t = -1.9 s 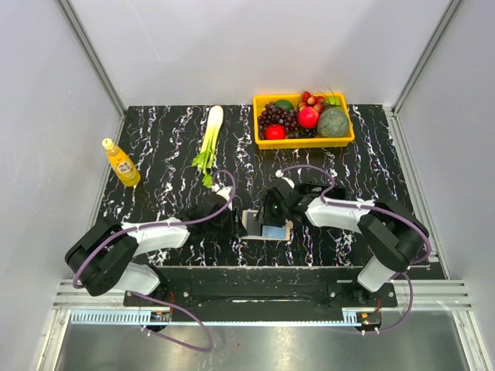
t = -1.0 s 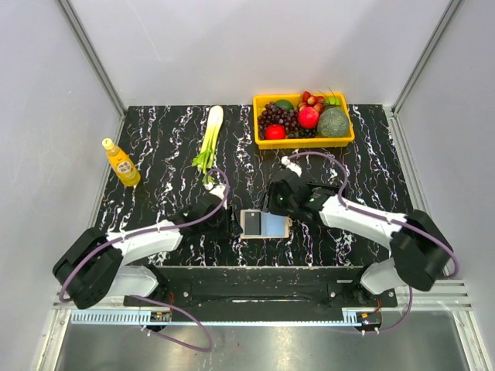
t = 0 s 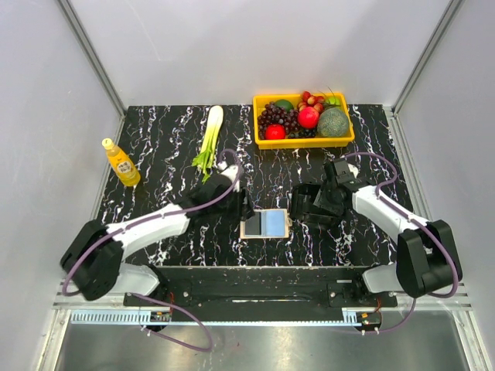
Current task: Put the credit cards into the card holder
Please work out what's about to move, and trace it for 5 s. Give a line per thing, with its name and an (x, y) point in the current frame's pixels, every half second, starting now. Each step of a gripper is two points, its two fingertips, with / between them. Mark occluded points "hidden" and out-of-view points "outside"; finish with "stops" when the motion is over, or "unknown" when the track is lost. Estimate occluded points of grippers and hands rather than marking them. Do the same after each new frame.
left gripper: (254, 216)/(253, 210) (287, 200)/(287, 195) (295, 208)/(295, 203) (298, 212)/(298, 206) (299, 221)/(298, 214) (302, 226)/(301, 219) (302, 226)/(300, 219) (302, 226)/(300, 219) (301, 226)/(299, 219) (299, 225)/(298, 218) (297, 222)/(296, 216)
right gripper: (320, 212)/(313, 202) (321, 210)/(313, 201) (323, 207)/(315, 200) (319, 208)/(311, 201) (315, 208)/(307, 201) (312, 211)/(303, 204) (318, 212)/(309, 206) (317, 213)/(307, 207) stops

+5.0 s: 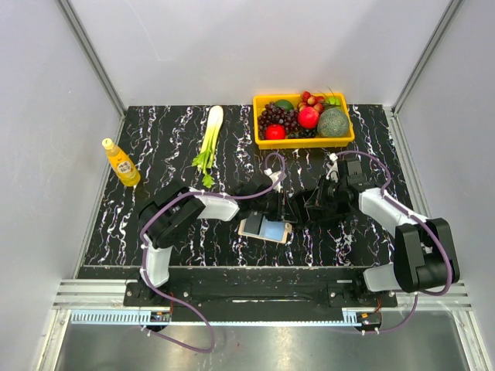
left gripper: (297, 222)/(296, 216) (297, 221)/(296, 215) (295, 219)/(294, 213) (293, 213)/(292, 208) (292, 207)/(290, 203) (289, 215)/(288, 211) (291, 215)/(290, 210) (294, 216)/(293, 211) stops
right gripper: (311, 209)/(304, 205) (319, 205)/(314, 200) (315, 206)/(310, 200) (315, 207)/(310, 202) (316, 208)/(310, 203) (312, 209)/(305, 204) (316, 212)/(308, 206) (313, 211)/(303, 206) (312, 209)/(303, 203) (310, 212)/(300, 207) (308, 208)/(298, 201)

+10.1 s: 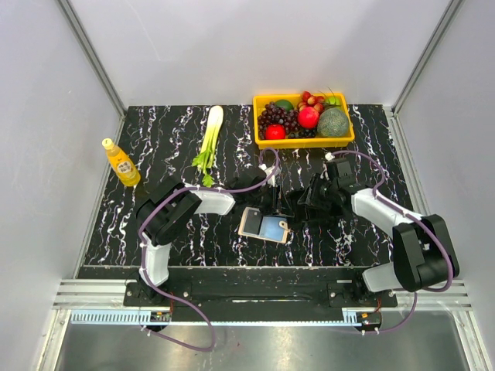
glossy black credit card: (306, 209) (304, 209) (303, 209) (300, 209) (300, 208) (302, 207) (303, 203) (300, 200) (297, 194) (296, 191) (295, 189)
left gripper: (293, 216)/(293, 211) (295, 217)/(294, 212) (295, 217)/(294, 212) (295, 217)/(294, 212) (295, 218)/(294, 213) (294, 217)/(293, 212) (292, 215)/(291, 211) (291, 209)/(290, 206) (293, 196)/(292, 192) stops
right gripper: (306, 207)/(298, 202) (304, 206)/(297, 202) (301, 207)/(294, 203) (300, 206)/(293, 202) (304, 206)/(298, 202) (308, 203)/(305, 199) (310, 199)/(307, 195) (308, 196)/(305, 192) (303, 189)/(301, 185) (302, 186)/(301, 183) (302, 185)/(301, 182)

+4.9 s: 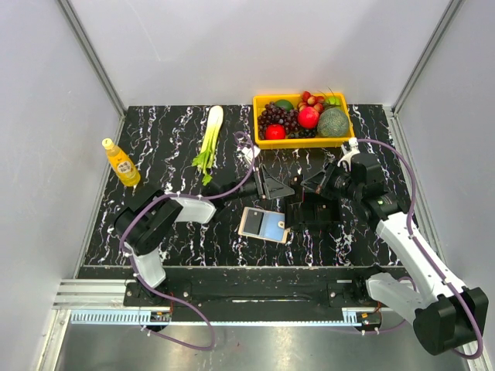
glossy black credit card: (295, 189) (295, 189) (298, 189) (298, 190) (295, 191) (296, 193) (298, 198) (298, 199) (296, 202) (292, 211) (287, 219)
left gripper: (295, 193)/(293, 190) (294, 192)/(292, 189) (292, 193)/(291, 189) (291, 193)/(290, 190) (291, 195)/(290, 191) (291, 197)/(291, 194) (294, 201)/(293, 198) (294, 202)/(293, 198) (288, 204)/(287, 200) (275, 211)/(275, 207) (263, 218)/(263, 213)
right gripper: (302, 185)/(301, 182) (302, 185)/(300, 182) (303, 186)/(301, 183) (300, 187)/(298, 183) (299, 188)/(297, 184) (298, 191)/(296, 187) (296, 193)/(294, 189) (299, 195)/(297, 191) (297, 199)/(295, 196) (294, 209)/(291, 205) (290, 218)/(287, 215)

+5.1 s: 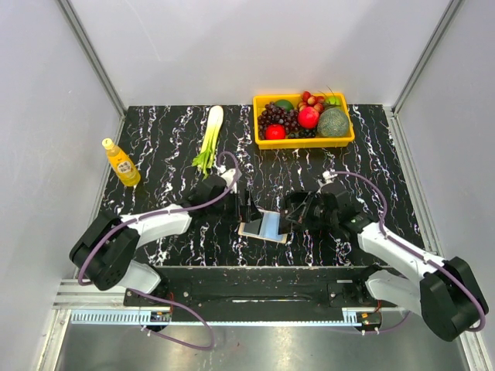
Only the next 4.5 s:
glossy black credit card: (286, 221) (293, 220) (299, 219) (294, 217) (284, 225) (288, 226) (290, 227) (286, 226) (279, 223) (273, 222)
left gripper: (260, 220)/(261, 214) (259, 226)/(262, 220) (259, 232)/(264, 226) (258, 234)/(265, 227) (258, 234)/(265, 227) (258, 234)/(265, 227) (259, 233)/(265, 226) (259, 233)/(265, 226) (259, 232)/(265, 226) (256, 228)/(264, 222)
right gripper: (289, 220)/(286, 216) (299, 222)/(296, 217) (308, 224)/(305, 218) (298, 217)/(294, 212) (286, 225)/(284, 220) (291, 226)/(289, 221) (292, 226)/(290, 222) (289, 225)/(287, 221) (285, 223)/(282, 219) (280, 223)/(278, 218)

